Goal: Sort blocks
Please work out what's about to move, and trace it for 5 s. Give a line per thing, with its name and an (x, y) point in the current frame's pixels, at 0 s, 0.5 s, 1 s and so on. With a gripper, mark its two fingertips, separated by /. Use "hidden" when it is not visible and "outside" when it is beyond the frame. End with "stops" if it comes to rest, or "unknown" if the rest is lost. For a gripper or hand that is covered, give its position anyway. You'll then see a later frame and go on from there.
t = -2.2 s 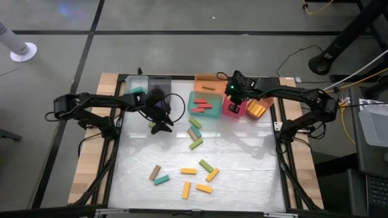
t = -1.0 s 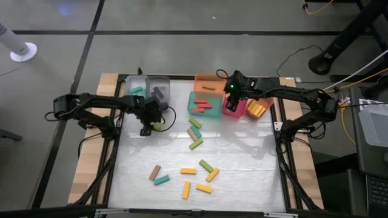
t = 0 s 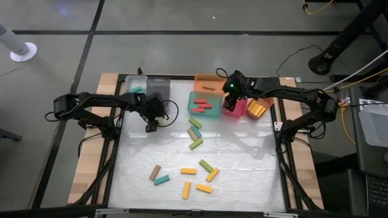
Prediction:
green block: (155, 125) hidden hidden hidden (168, 125) (190, 124) (191, 128) (193, 131) (194, 135) hidden hidden
robot's left gripper: (160, 118)/(159, 124) (155, 121)/(154, 128) (155, 121)/(154, 126) (155, 122)/(155, 126) (167, 127)/(168, 130) (188, 126)/(187, 129) (188, 136)/(186, 139) (189, 134)/(188, 137) (189, 134)/(188, 136) (179, 143)/(178, 145) (173, 156)/(173, 158)
robot's right gripper: (226, 98)/(230, 91) (226, 98)/(230, 91) (226, 98)/(230, 91) (222, 103)/(225, 96) (207, 110)/(208, 101) (200, 134)/(197, 124) (194, 137)/(191, 128) (189, 141)/(187, 134) (191, 138)/(190, 136) (217, 115)/(217, 112) (233, 105)/(233, 102)

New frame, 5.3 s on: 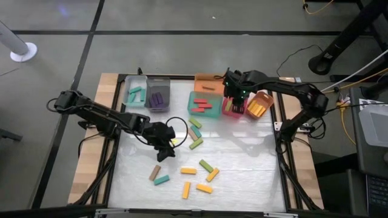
brown block: (155, 173) (155, 173) (155, 173) (155, 173) (155, 173) (158, 170) (169, 157) (179, 143) (192, 107) (196, 82) (200, 83)
robot's left gripper: (174, 153)/(175, 156) (155, 164)/(157, 165) (149, 167)/(152, 169) (148, 166)/(151, 168) (150, 168)/(156, 172) (152, 170)/(159, 174) (154, 169)/(157, 170) (175, 149)/(177, 150) (190, 96)/(192, 96) (198, 75)/(200, 76) (201, 75)/(204, 78)
robot's right gripper: (235, 104)/(236, 100) (236, 104)/(237, 98) (236, 104)/(237, 98) (235, 103)/(236, 98) (235, 103)/(236, 98) (235, 103)/(236, 98) (232, 101)/(234, 95) (225, 94)/(226, 88) (219, 106)/(220, 101) (216, 121)/(216, 116) (216, 137)/(216, 131)

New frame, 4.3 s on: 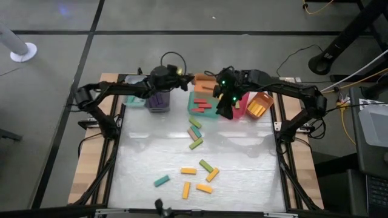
robot's left gripper: (191, 77)/(193, 78) (202, 74)/(204, 76) (200, 75)/(204, 81) (196, 74)/(199, 79) (191, 81)/(194, 86) (191, 84)/(193, 89) (177, 86)/(180, 92) (175, 95)/(177, 100) stops
robot's right gripper: (216, 114)/(217, 109) (217, 133)/(216, 127) (216, 148)/(216, 141) (219, 165)/(217, 159) (216, 172)/(214, 166) (211, 171)/(209, 164) (216, 173)/(213, 163) (218, 177)/(214, 168) (217, 174)/(214, 167) (219, 163)/(218, 159) (234, 141)/(233, 137)

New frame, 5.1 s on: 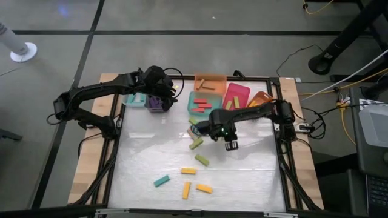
yellow block: hidden (242, 107) (249, 108) (254, 107) (254, 105) (258, 104) (257, 100) stops
robot's left gripper: (174, 95)/(177, 100) (174, 95)/(177, 100) (175, 95)/(177, 100) (174, 95)/(177, 100) (175, 96)/(178, 101) (176, 100)/(179, 105) (177, 102)/(179, 107) (191, 125)/(189, 133) (194, 132)/(192, 138) (194, 133)/(191, 139) (188, 136)/(185, 141)
robot's right gripper: (234, 138)/(233, 134) (238, 117)/(238, 113) (262, 114)/(263, 111) (262, 109)/(264, 105) (262, 106)/(266, 98) (254, 96)/(259, 90) (256, 93)/(260, 86) (265, 91)/(269, 85) (245, 85)/(251, 81) (225, 93)/(229, 88) (218, 114)/(220, 107)

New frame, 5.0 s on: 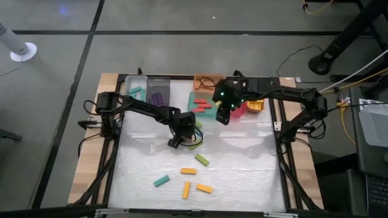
green block: (202, 160) (202, 160) (202, 160) (202, 160) (202, 160) (202, 160) (202, 160) hidden hidden hidden (201, 139)
brown block: (193, 134) (192, 134) (195, 123) (200, 107) (206, 90) (208, 84) stops
robot's left gripper: (188, 136)/(185, 141) (187, 137)/(185, 139) (190, 126)/(189, 129) (202, 81)/(203, 85) (203, 78)/(205, 84) (199, 68)/(202, 75) (186, 78)/(188, 84) (179, 104)/(180, 110) (174, 125)/(174, 132) (162, 146)/(161, 152) (152, 160)/(151, 167)
robot's right gripper: (217, 115)/(220, 108) (216, 131)/(217, 123) (216, 142)/(218, 134) (209, 152)/(212, 144) (201, 156)/(205, 149) (201, 161)/(205, 155) (200, 159)/(204, 153) (198, 163)/(202, 157) (199, 164)/(203, 158) (200, 160)/(202, 157) (213, 128)/(215, 124)

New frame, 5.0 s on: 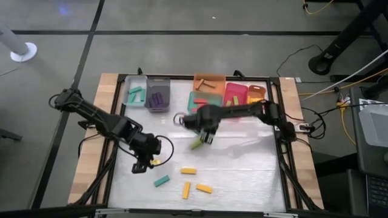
green block: (201, 139) hidden hidden (232, 92) (239, 95) (240, 96) (240, 97) (241, 97) (241, 97) hidden (241, 97)
robot's left gripper: (153, 160)/(151, 166) (150, 163)/(149, 170) (153, 158)/(155, 164) (153, 157)/(156, 163) (153, 157)/(156, 163) (154, 157)/(156, 163) (154, 158)/(156, 164) (157, 173)/(159, 179) (161, 177)/(162, 183) (162, 177)/(163, 180) (161, 160)/(162, 162)
robot's right gripper: (212, 131)/(214, 127) (225, 104)/(226, 101) (230, 96)/(233, 93) (231, 95)/(234, 91) (241, 100)/(244, 97) (243, 100)/(246, 96) (243, 101)/(247, 94) (238, 97)/(243, 90) (231, 97)/(237, 90) (214, 116)/(217, 108) (203, 137)/(206, 127)

